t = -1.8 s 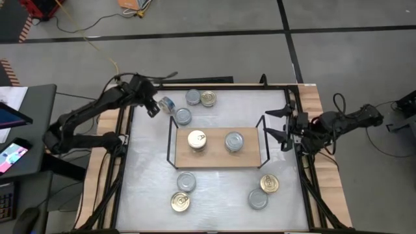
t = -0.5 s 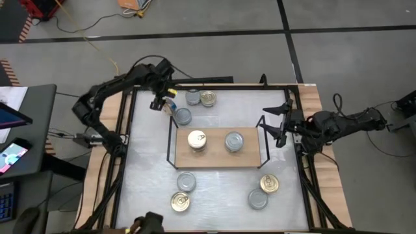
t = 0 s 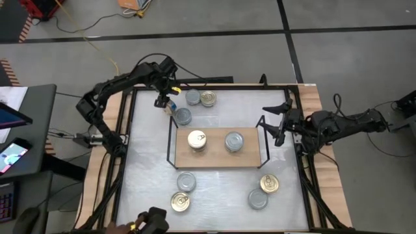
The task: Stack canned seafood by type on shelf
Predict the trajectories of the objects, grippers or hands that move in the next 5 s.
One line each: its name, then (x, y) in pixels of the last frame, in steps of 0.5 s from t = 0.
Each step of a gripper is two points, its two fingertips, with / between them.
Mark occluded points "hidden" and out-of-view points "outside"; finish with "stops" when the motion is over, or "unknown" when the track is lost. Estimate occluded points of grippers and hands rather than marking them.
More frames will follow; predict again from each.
gold can with blue label: (169, 106) (169, 106) (170, 107) (171, 106) (174, 99) (191, 90) (196, 102) (198, 121) (200, 136) stops
robot's left gripper: (172, 91)/(170, 99) (173, 93)/(168, 105) (174, 98)/(169, 109) (170, 104)/(165, 113) (166, 94)/(163, 100) (190, 81)/(189, 88) (192, 131)/(191, 137) (197, 134)/(197, 139) (197, 135)/(197, 140) (196, 138)/(196, 143) (194, 138)/(194, 143)

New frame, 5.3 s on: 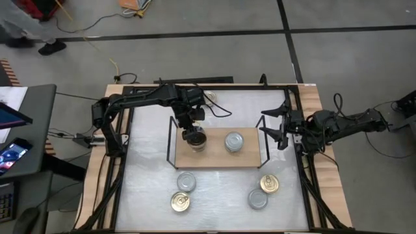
robot's left gripper: (193, 135)/(194, 141) (192, 133)/(194, 139) (191, 130)/(194, 136) (189, 130)/(191, 137) (198, 116)/(197, 128) (198, 148)/(196, 163) (185, 187)/(186, 202) (169, 197)/(177, 207) (169, 192)/(175, 198) (171, 191)/(172, 192) (163, 185)/(163, 185)

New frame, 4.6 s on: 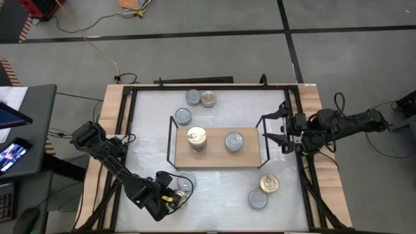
robot's left gripper: (170, 191)/(171, 191) (159, 184)/(159, 184) (165, 188)/(165, 188) (185, 184)/(185, 184) (193, 176)/(192, 184) (173, 177)/(165, 192) (174, 181)/(162, 193) (175, 183)/(161, 191) (169, 181)/(162, 185) (178, 181)/(172, 186) (194, 148)/(190, 155)
robot's right gripper: (262, 133)/(262, 116) (262, 133)/(262, 116) (262, 134)/(261, 116) (261, 135)/(260, 118) (261, 146)/(258, 130) (251, 149)/(251, 135) (242, 153)/(241, 139) (237, 155)/(237, 141) stops

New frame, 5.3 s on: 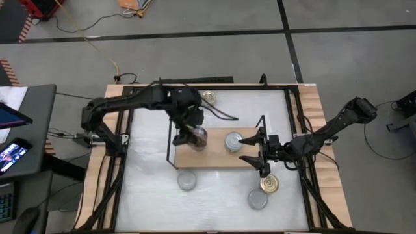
gold pull-tab can: (198, 136) (196, 132) (196, 133) (195, 133) (197, 130) (196, 130) (195, 130) (193, 130) (192, 129) stops
robot's left gripper: (197, 136)/(195, 142) (196, 132)/(195, 138) (195, 135)/(194, 140) (195, 133)/(194, 138) (195, 131)/(194, 138) (192, 129)/(193, 135) (187, 128)/(188, 136) (187, 128)/(188, 136) (187, 126)/(189, 135) (186, 121)/(188, 132) (186, 109)/(187, 122)

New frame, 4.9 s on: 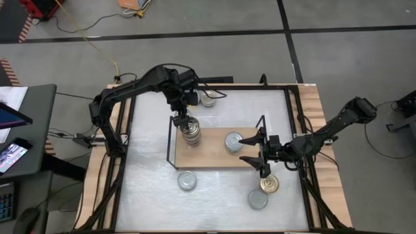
robot's left gripper: (186, 114)/(187, 126) (190, 109)/(190, 123) (189, 120)/(188, 134) (189, 122)/(187, 137) (192, 115)/(190, 131) (195, 92)/(196, 106) (197, 86)/(197, 99) (196, 97)/(198, 116) (189, 122)/(192, 140) (187, 132)/(193, 149) (178, 146)/(185, 165)
robot's right gripper: (240, 157)/(239, 141) (240, 157)/(239, 141) (240, 157)/(239, 141) (240, 157)/(239, 141) (240, 157)/(239, 141) (240, 157)/(239, 141) (242, 155)/(242, 139) (255, 162)/(252, 145) (254, 179)/(252, 162) (257, 201)/(256, 185) (257, 211)/(256, 197)

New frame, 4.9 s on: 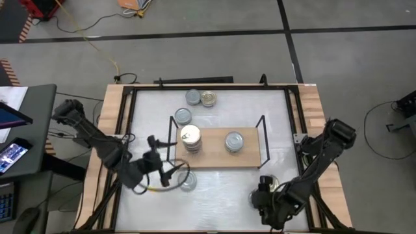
silver can: (258, 199) (258, 199) (249, 195) (241, 191) (241, 190) (243, 192) (234, 190) (228, 186) (228, 185) (234, 187) (243, 186)
robot's left gripper: (178, 143)/(185, 162) (182, 145)/(191, 163) (194, 144)/(200, 163) (193, 146)/(200, 165) stops
robot's right gripper: (255, 208)/(255, 195) (262, 211)/(261, 198) (249, 203)/(248, 196) (245, 204)/(244, 198) (245, 200)/(244, 196) (248, 203)/(247, 202) (241, 201)/(241, 200) (230, 194)/(230, 193) (235, 190)/(238, 181) (239, 188)/(243, 181) (246, 191)/(249, 184)

